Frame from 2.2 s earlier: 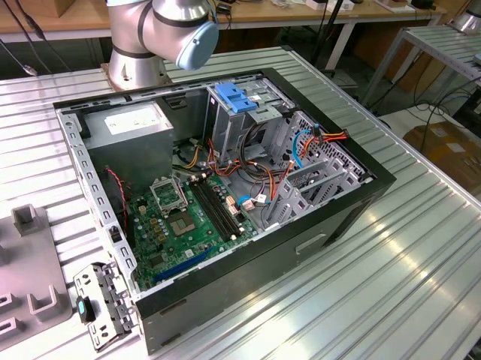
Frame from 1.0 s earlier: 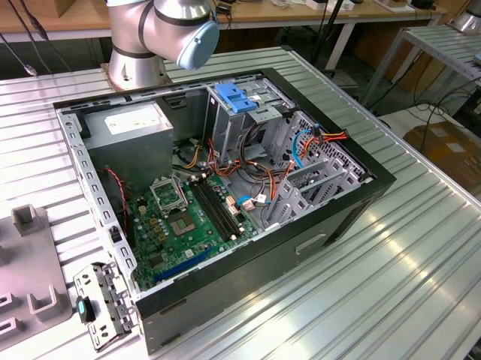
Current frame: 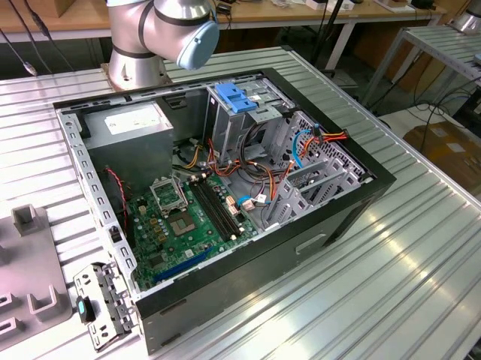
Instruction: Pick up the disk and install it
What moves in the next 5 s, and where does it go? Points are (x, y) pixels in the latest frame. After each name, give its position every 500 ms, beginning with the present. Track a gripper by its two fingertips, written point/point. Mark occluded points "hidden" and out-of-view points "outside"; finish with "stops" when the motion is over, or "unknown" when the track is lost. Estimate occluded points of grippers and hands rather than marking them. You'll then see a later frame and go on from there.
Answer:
hard disk in blue caddy: hidden hidden hidden hidden hidden hidden (2, 99) (3, 88) (4, 77) (5, 71) (6, 67)

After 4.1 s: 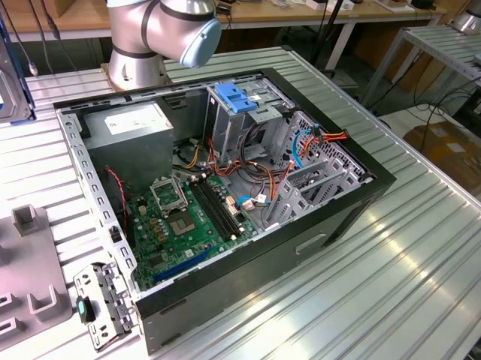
hard disk in blue caddy: (4, 75) (5, 70) (6, 66) (7, 61) (11, 61) (15, 62) (19, 62) (27, 63) (41, 64) (55, 65) (70, 65)
gripper: outside outside outside outside outside outside outside outside (1, 32)/(5, 47) (30, 31)/(36, 45) (44, 32)/(50, 46)

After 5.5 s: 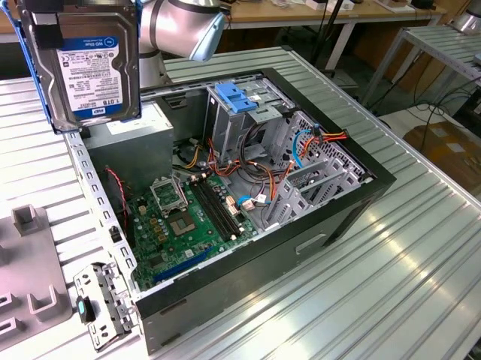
hard disk in blue caddy: (84, 66) (90, 71) (98, 72) (111, 71) (130, 70) (148, 67) (164, 66) (170, 65) (173, 65) (177, 65) (179, 67)
gripper: (47, 36)/(53, 51) (50, 42)/(57, 57) (62, 43)/(69, 58) (75, 44)/(82, 58) (99, 43)/(107, 57) (117, 42)/(125, 56) (130, 41)/(139, 55) (146, 41)/(155, 54) stops

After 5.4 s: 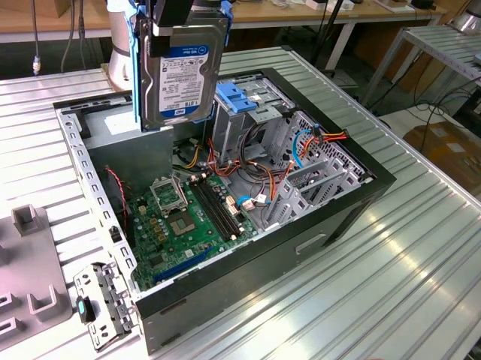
hard disk in blue caddy: (180, 68) (184, 73) (187, 76) (189, 80) (195, 81) (200, 82) (206, 83) (211, 86) (217, 88) (222, 91) (227, 94)
gripper: (150, 43)/(160, 56) (154, 47)/(163, 61) (157, 51)/(166, 65) (160, 55)/(170, 69) (163, 57)/(173, 71) (169, 58)/(179, 71) (178, 58)/(188, 71) (185, 57)/(196, 70) (194, 58)/(205, 71) (198, 62)/(209, 75) (204, 69)/(215, 82)

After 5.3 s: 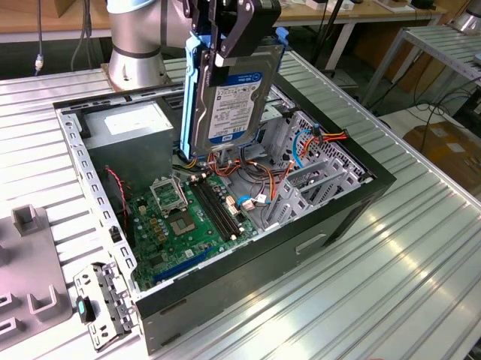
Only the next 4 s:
hard disk in blue caddy: (231, 96) (241, 97) (252, 98) (255, 99) (256, 100) (256, 101) (259, 103) (267, 111) (274, 118)
gripper: (206, 72)/(218, 86) (220, 74)/(232, 88) (231, 74)/(244, 87) (232, 74)/(245, 87) (232, 74)/(245, 87) (233, 74)/(245, 87) (236, 78)/(249, 91) (243, 86)/(257, 99) (254, 94)/(268, 109)

